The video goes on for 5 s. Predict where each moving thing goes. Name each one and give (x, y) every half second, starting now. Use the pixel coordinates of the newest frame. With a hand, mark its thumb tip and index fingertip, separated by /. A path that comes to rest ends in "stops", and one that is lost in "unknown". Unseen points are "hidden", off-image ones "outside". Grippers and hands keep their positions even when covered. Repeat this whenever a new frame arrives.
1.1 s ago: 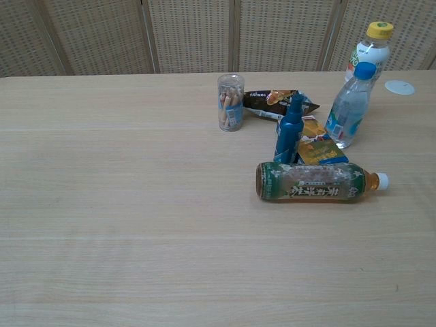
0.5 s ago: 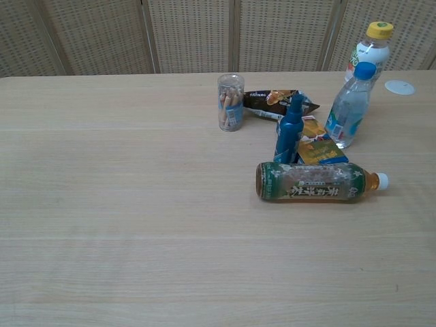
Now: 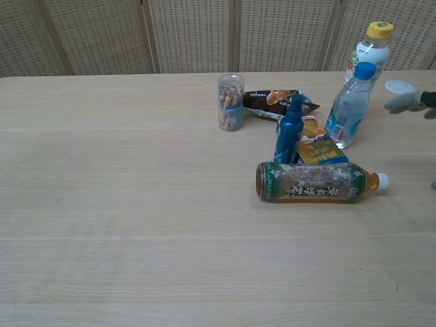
green-labelled tea bottle: (318, 181) (318, 181) (318, 181) (320, 185) (326, 199) (331, 202) (331, 203) (327, 203) (332, 183) (343, 137) (344, 80)
yellow and blue box: (314, 143) (314, 143) (314, 143) (315, 146) (321, 158) (325, 158) (326, 154) (325, 157) (323, 162) stops
five-fingered robot hand: (432, 185)/(385, 107) (377, 198)/(334, 127) (344, 207)/(309, 142) (330, 207)/(303, 146) (330, 207)/(306, 158) (340, 214)/(310, 151) (338, 220)/(306, 149) (330, 219)/(300, 163) (329, 196)/(315, 163) (341, 150)/(328, 116) (344, 91)/(331, 55)

